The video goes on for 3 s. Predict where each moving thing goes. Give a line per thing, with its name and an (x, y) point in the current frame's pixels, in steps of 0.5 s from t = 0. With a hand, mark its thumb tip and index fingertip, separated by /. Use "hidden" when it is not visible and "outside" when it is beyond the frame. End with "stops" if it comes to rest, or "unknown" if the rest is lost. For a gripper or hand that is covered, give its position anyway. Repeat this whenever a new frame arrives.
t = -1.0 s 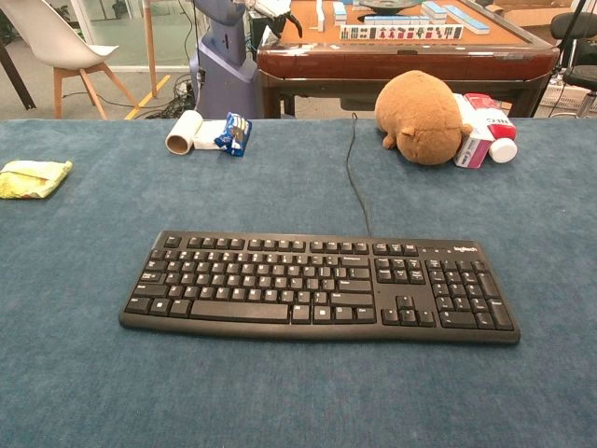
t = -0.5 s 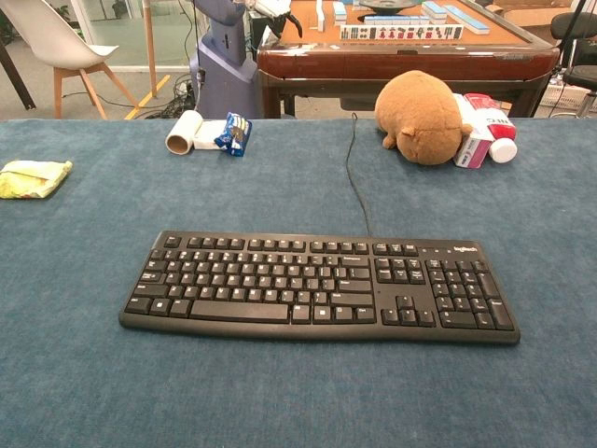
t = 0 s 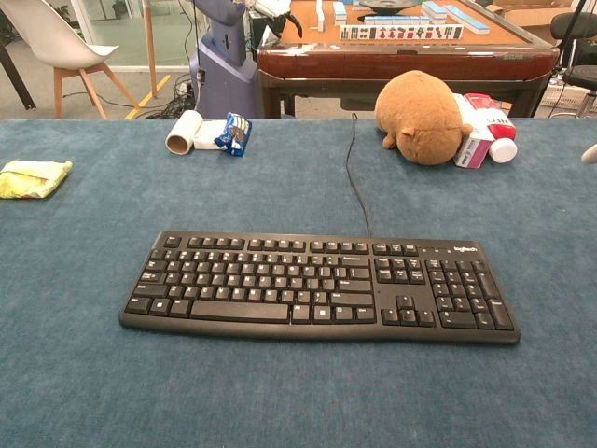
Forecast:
right robot hand: (595, 224)/(584, 159) (562, 282)/(494, 216) (516, 267)/(458, 262) (514, 278)/(459, 274) (510, 285)/(458, 282) (507, 289)/(458, 287) (519, 281)/(468, 281)

